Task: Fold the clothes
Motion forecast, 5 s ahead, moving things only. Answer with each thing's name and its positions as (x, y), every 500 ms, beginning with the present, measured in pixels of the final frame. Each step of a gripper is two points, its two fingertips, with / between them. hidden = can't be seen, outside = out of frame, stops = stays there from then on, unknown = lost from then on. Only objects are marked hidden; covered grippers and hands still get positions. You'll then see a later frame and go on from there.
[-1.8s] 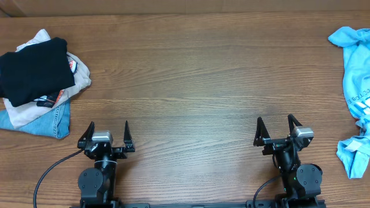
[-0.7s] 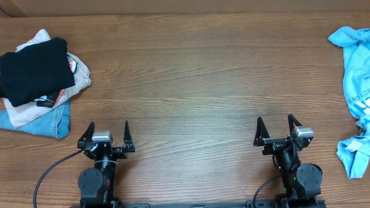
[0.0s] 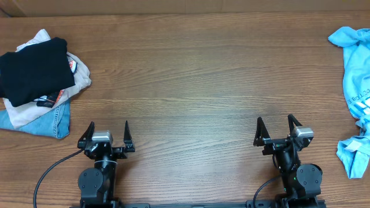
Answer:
light blue printed T-shirt: (358, 95) (358, 95) (358, 95) (358, 95) (358, 95) (358, 95) (356, 94) (324, 84) (288, 75) (269, 70) (269, 70)
robot's left gripper: (94, 123)/(126, 122) (96, 123)/(127, 122) (94, 121)/(125, 120) (91, 114)/(124, 112) (97, 112)/(129, 109) stops
robot's right gripper: (259, 118)/(289, 116) (260, 118)/(288, 116) (272, 112)/(301, 115) (273, 94)/(304, 102) (294, 93)/(320, 110) (357, 114)/(369, 142) (361, 136)/(361, 136) (302, 72)/(303, 72) (243, 80)/(245, 81) (263, 86)/(277, 91) (260, 93)/(275, 96)

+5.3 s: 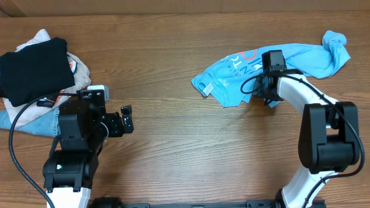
light blue printed T-shirt: (269, 70) (269, 72) (264, 76) (234, 103) (230, 104) (230, 104) (230, 104) (230, 104) (227, 99) (203, 101) (197, 101)
robot's left gripper: (98, 109)/(129, 107) (98, 109)/(129, 107) (98, 108)/(129, 106) (98, 106)/(129, 104) (116, 112)/(144, 110) (150, 130)/(174, 128) (167, 133)/(183, 133) (177, 138)/(179, 138) (161, 117)/(161, 117) (129, 98)/(129, 98) (129, 99)/(129, 99)
robot's right gripper: (262, 92)/(270, 94) (268, 104)/(268, 104) (232, 95)/(232, 95) (194, 137)/(198, 134) (225, 108)/(236, 106) (243, 100)/(255, 101) (244, 99)/(256, 101) (244, 101)/(256, 102) (260, 97)/(273, 100) (281, 95)/(293, 101) (257, 101)/(267, 105)

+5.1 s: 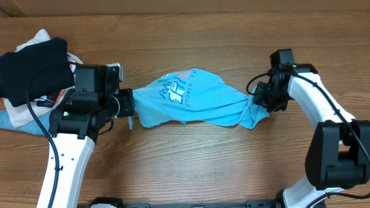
light blue printed T-shirt: (197, 101) (189, 101) (182, 102) (179, 102) (181, 103) stops
robot's left gripper: (129, 99)/(129, 99) (115, 82)/(115, 82) (68, 71)/(68, 71) (84, 79)/(84, 78) (86, 80)/(86, 80) (88, 79)/(88, 79) (88, 78)/(88, 78) (88, 78)/(88, 78) (88, 78)/(88, 78) (88, 78)/(88, 78) (86, 71)/(86, 71)
robot's right gripper: (257, 103)/(263, 106) (265, 78)/(265, 78) (294, 86)/(307, 89) (266, 69)/(277, 72) (198, 58)/(209, 57) (179, 60)/(200, 55) (178, 49)/(199, 40) (169, 56)/(185, 47) (170, 57)/(185, 48) (178, 53)/(181, 52) (200, 53)/(200, 53)

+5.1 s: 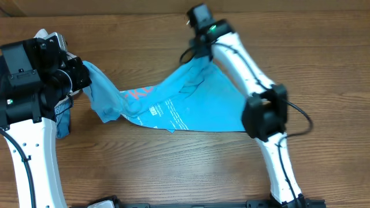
light blue printed T-shirt: (183, 103) (180, 109) (178, 116) (177, 107) (179, 38) (188, 56) (195, 74) (194, 81) (191, 90) (188, 83) (188, 78)
robot's left gripper: (85, 69)/(85, 69) (65, 56)/(65, 56) (41, 76)/(41, 76) (48, 33)/(48, 33) outside (100, 56)/(100, 56) (127, 127)/(127, 127) (110, 139)/(110, 139) (97, 145)/(97, 145) (94, 130)/(94, 130) (92, 112)/(92, 111)
robot's right gripper: (208, 45)/(208, 45) (297, 16)/(297, 16) (354, 36)/(355, 36) (315, 8)/(315, 8) outside (317, 40)/(317, 40) (300, 106)/(300, 106) (306, 120)/(306, 120) (307, 129)/(308, 129) (311, 114)/(311, 114) (303, 94)/(304, 94)

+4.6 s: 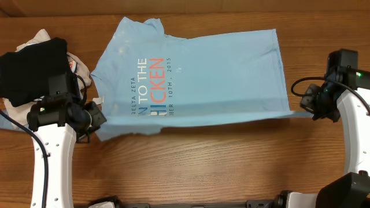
light blue printed T-shirt: (188, 81) (188, 77) (188, 77) (188, 75) (188, 74) (188, 72) stops
robot's left gripper: (93, 124)/(94, 124) (93, 110)/(93, 110) (96, 101)/(96, 100) (100, 95)/(100, 95) (100, 90)/(100, 90) (103, 84)/(103, 84) (108, 90)/(108, 90) stops
robot's right gripper: (311, 110)/(311, 110) (300, 91)/(301, 91) (288, 86)/(288, 86) (288, 77)/(289, 77) (288, 74)/(288, 74) (285, 65)/(285, 65) (279, 56)/(280, 56) (275, 60)/(277, 61) (273, 65)/(274, 65) (283, 53)/(283, 53) (282, 61)/(282, 61)

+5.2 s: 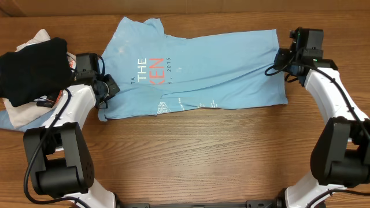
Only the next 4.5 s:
robot's right gripper: (282, 59)/(282, 59) (281, 73)/(281, 73) (295, 92)/(296, 92) (300, 80)/(302, 81) (290, 86)/(294, 87) (282, 97)/(289, 100) (280, 102)/(284, 104) (282, 102)/(282, 102) (284, 102)/(291, 106) (282, 102)/(289, 105)

